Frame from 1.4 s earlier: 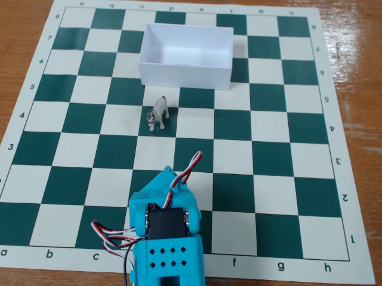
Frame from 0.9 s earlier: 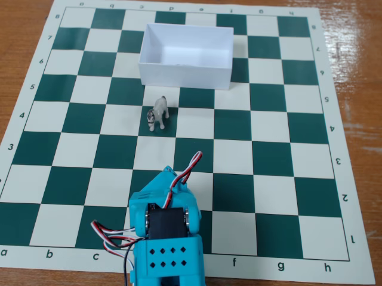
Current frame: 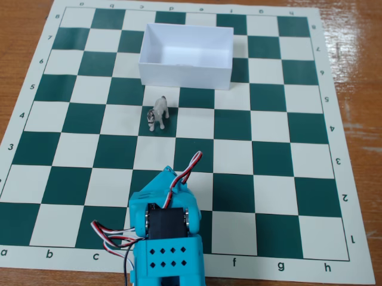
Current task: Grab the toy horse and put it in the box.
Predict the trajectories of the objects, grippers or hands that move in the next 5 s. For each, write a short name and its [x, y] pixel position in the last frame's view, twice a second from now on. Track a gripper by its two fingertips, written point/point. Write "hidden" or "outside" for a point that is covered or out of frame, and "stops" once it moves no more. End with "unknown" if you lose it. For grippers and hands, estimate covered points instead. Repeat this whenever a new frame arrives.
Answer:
gripper: outside outside [168, 268]/[173, 253] [171, 211]/[175, 187] [171, 194]/[175, 175] [166, 189]/[169, 170] [164, 183]/[164, 181] [157, 124]/[157, 121] [184, 86]/[184, 83] [188, 102]/[188, 100] [184, 101]/[186, 85]

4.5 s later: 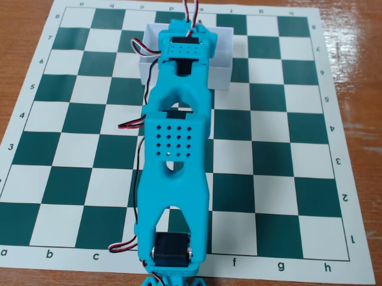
gripper: [188, 102]/[188, 100] [184, 101]/[186, 85] [180, 117]/[181, 111] [173, 214]/[173, 214] outside outside stops

